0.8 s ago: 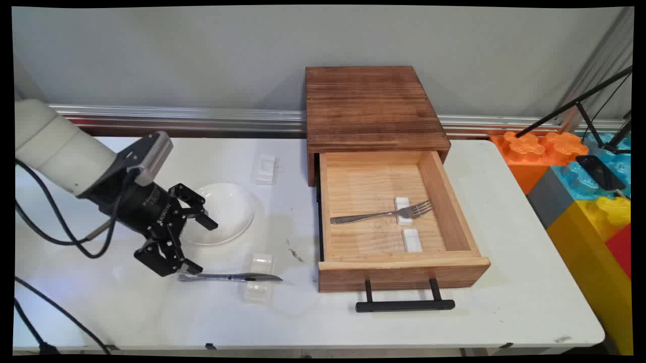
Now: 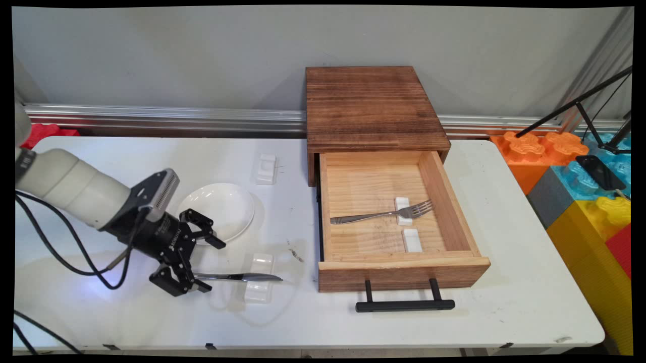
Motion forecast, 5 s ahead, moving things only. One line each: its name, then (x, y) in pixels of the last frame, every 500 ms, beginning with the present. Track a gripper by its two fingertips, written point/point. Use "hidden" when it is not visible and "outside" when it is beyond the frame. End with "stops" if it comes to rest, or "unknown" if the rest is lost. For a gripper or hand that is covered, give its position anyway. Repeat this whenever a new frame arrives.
silver table knife: (232, 277) (232, 277) (232, 277) (232, 277) (232, 277) (234, 276) (235, 275) (234, 269) (229, 254) (233, 228) (257, 195)
black robot gripper: (223, 246)/(210, 289) (231, 250)/(218, 293) (238, 254)/(225, 296) (241, 257)/(229, 295) (245, 264)/(236, 290) (246, 269)/(240, 286) (246, 274)/(243, 281) (244, 268)/(241, 276) (240, 253)/(237, 261) (246, 226)/(243, 235) (271, 194)/(268, 203)

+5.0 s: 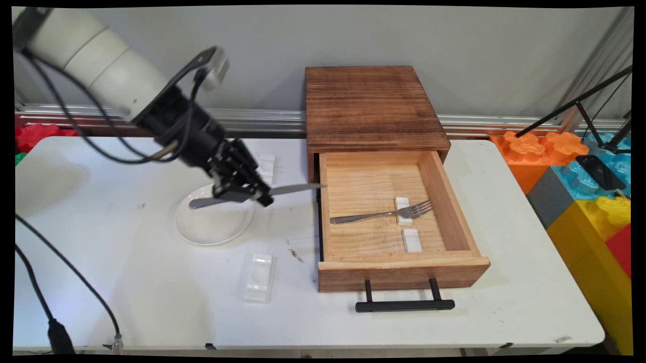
silver table knife: (257, 195) (299, 175) (339, 179) (377, 186) (393, 204) (398, 219) (397, 226) (395, 232) (392, 235) (391, 239) (389, 244)
black robot gripper: (271, 194)/(268, 203) (312, 175)/(309, 184) (352, 179)/(349, 187) (390, 186)/(388, 193) (406, 204)/(404, 211) (410, 218)/(408, 226) (408, 226)/(407, 234) (404, 232)/(403, 239) (400, 235)/(399, 242) (399, 238)/(398, 245) (397, 239)/(397, 250)

